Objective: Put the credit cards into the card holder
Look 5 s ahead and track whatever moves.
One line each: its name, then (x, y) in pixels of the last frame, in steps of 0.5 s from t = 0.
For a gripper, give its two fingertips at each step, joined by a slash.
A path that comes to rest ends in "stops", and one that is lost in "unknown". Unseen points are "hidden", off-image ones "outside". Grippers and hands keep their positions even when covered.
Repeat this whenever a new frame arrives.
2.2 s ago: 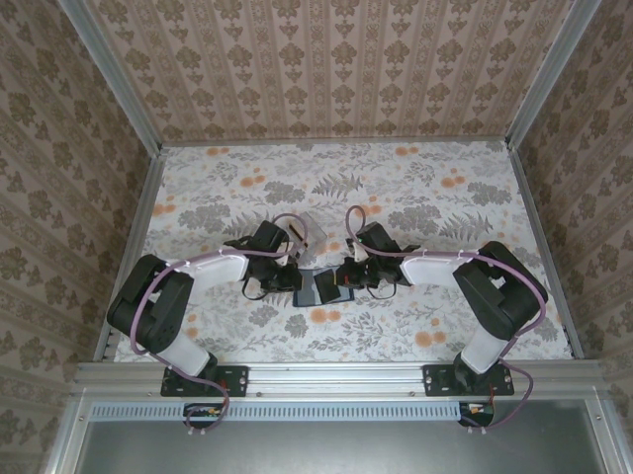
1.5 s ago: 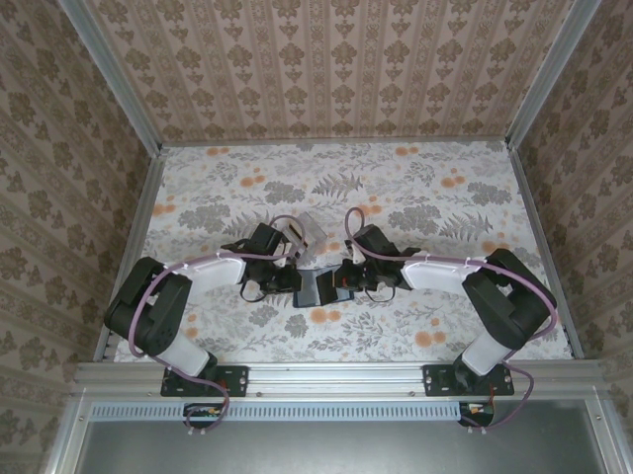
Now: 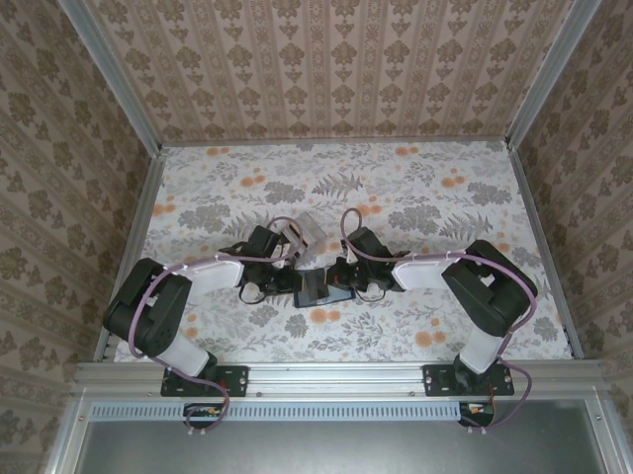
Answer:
black credit card: (315, 285) (309, 287) stops
robot's left gripper: (296, 289)/(300, 288) (291, 289)/(300, 286) (283, 287)/(283, 287) (284, 287)/(284, 287) (285, 287)/(285, 287) (285, 287)/(285, 287) (285, 287)/(285, 287) (287, 289)/(287, 289) (287, 291)/(288, 291) (283, 285)/(287, 283) (287, 284)/(292, 283)
robot's right gripper: (326, 281)/(326, 281) (318, 286)/(318, 286) (314, 286)/(314, 286) (311, 288)/(311, 288) (317, 286)/(327, 287) (330, 294)/(344, 294) (332, 296)/(337, 296) (331, 294)/(333, 294) (322, 292)/(328, 292) (320, 290)/(323, 290) (323, 292)/(331, 291)

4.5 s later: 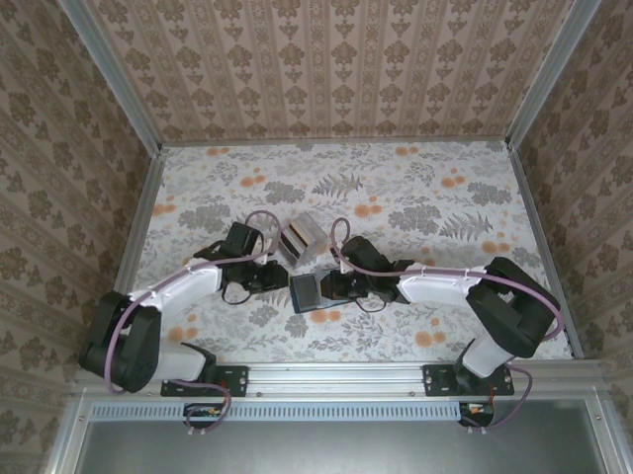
robot's left gripper: (283, 284)/(287, 283) (287, 284)/(292, 283) (293, 285)/(298, 284) (293, 287)/(298, 286) (293, 287)/(298, 286) (292, 287)/(296, 286) (277, 282)/(281, 280) (277, 282)/(281, 280) (274, 286)/(278, 283) (269, 279)/(275, 276) (272, 276)/(281, 270)
robot's right gripper: (320, 290)/(323, 290) (322, 292)/(331, 291) (318, 301)/(331, 299) (324, 299)/(338, 297) (323, 298)/(334, 296) (316, 298)/(327, 295) (316, 300)/(329, 295) (325, 298)/(335, 294) (314, 305)/(323, 298) (317, 304)/(326, 296) (319, 298)/(336, 287)

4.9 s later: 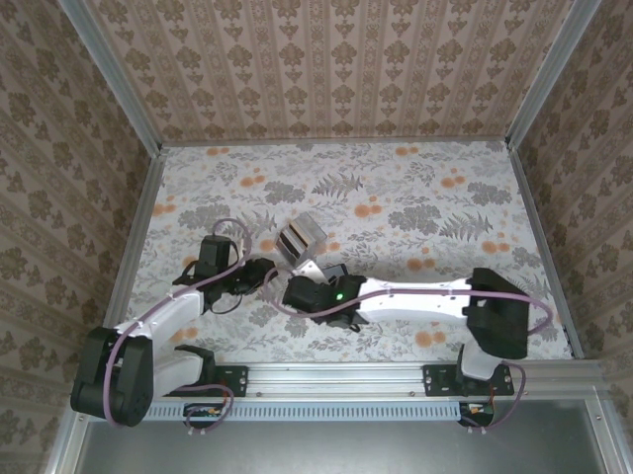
clear plastic box of cards: (302, 238) (302, 238) (302, 238) (302, 238) (302, 238) (299, 240) (298, 240) (291, 243) (286, 246) stops
robot's left gripper: (270, 277)/(278, 271) (292, 279)/(299, 275) (288, 278)/(297, 275) (280, 275)/(289, 273) (277, 275)/(288, 271) (251, 273)/(266, 267) (242, 284)/(257, 276) (243, 288)/(258, 280) stops
robot's right gripper: (315, 301)/(330, 288) (328, 298)/(341, 294) (322, 307)/(333, 296) (311, 303)/(315, 300) (311, 260)/(322, 254) (302, 232)/(317, 227) (296, 236)/(310, 232) (286, 238)/(299, 236) (289, 234)/(291, 234) (294, 236)/(295, 236) (299, 236)/(299, 236)

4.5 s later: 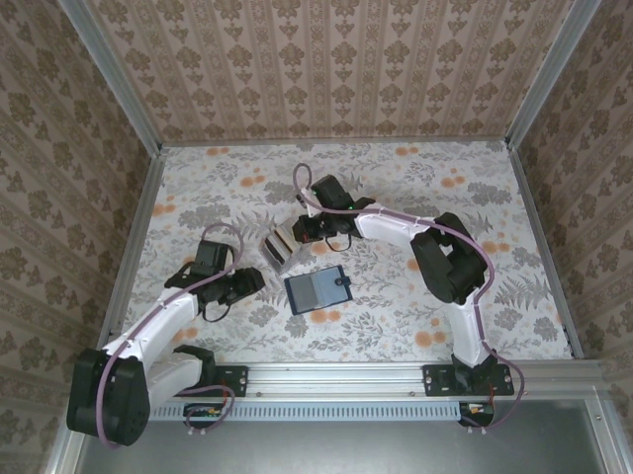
robot's right gripper: (294, 236)/(295, 236) (299, 236)/(299, 236) (301, 234)/(301, 234) (302, 234)/(302, 234) (298, 235)/(301, 234) (295, 234)/(298, 233) (295, 234)/(295, 234) (297, 227)/(298, 227) (302, 223)/(303, 223) (300, 230)/(301, 230) (296, 236)/(300, 234)

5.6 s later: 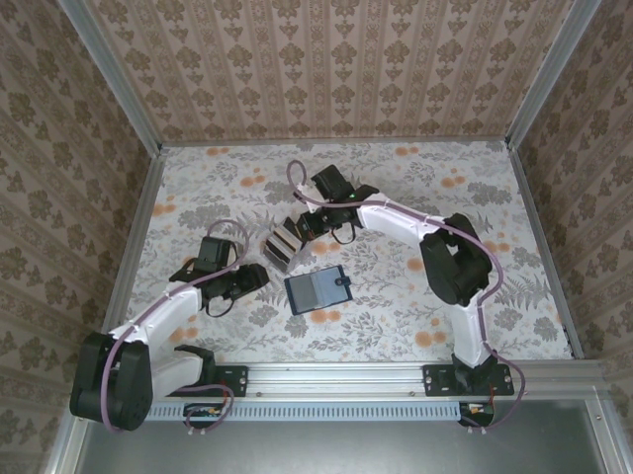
black credit card: (295, 231) (319, 257) (332, 291) (327, 288) (322, 285) (317, 284) (312, 283) (306, 285) (299, 290) stops
robot's left gripper: (251, 285)/(265, 278) (268, 291)/(282, 286) (281, 299)/(295, 296) (282, 298)/(292, 296) (283, 296)/(288, 295) stops
robot's right gripper: (300, 231)/(300, 231) (329, 259)/(330, 259) (335, 288)/(335, 288) (334, 285)/(334, 285) (329, 283)/(330, 283) (323, 281)/(323, 281) (320, 280)/(320, 280) (311, 285)/(311, 285) (305, 288)/(307, 289) (312, 291)/(317, 291) (309, 295)/(310, 295)

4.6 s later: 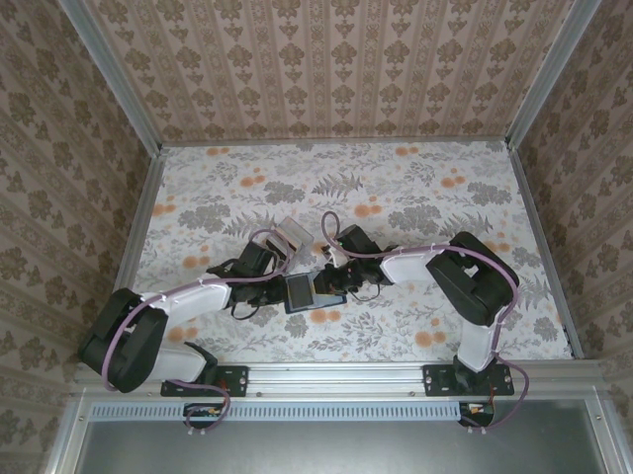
robot's left gripper: (281, 294)/(284, 294) (281, 294)/(285, 294) (277, 295)/(282, 294) (276, 294)/(284, 293) (279, 294)/(286, 293) (281, 295)/(288, 294) (284, 295)/(290, 294) (273, 286)/(280, 284) (262, 287)/(270, 284) (268, 293)/(277, 290) (270, 292)/(278, 289)
robot's right gripper: (313, 291)/(316, 292) (308, 296)/(309, 296) (311, 292)/(320, 291) (327, 300)/(340, 300) (326, 297)/(330, 297) (321, 298)/(332, 297) (306, 296)/(311, 296) (288, 291)/(293, 291) (311, 282)/(325, 282) (326, 296)/(340, 296) (324, 293)/(332, 292)

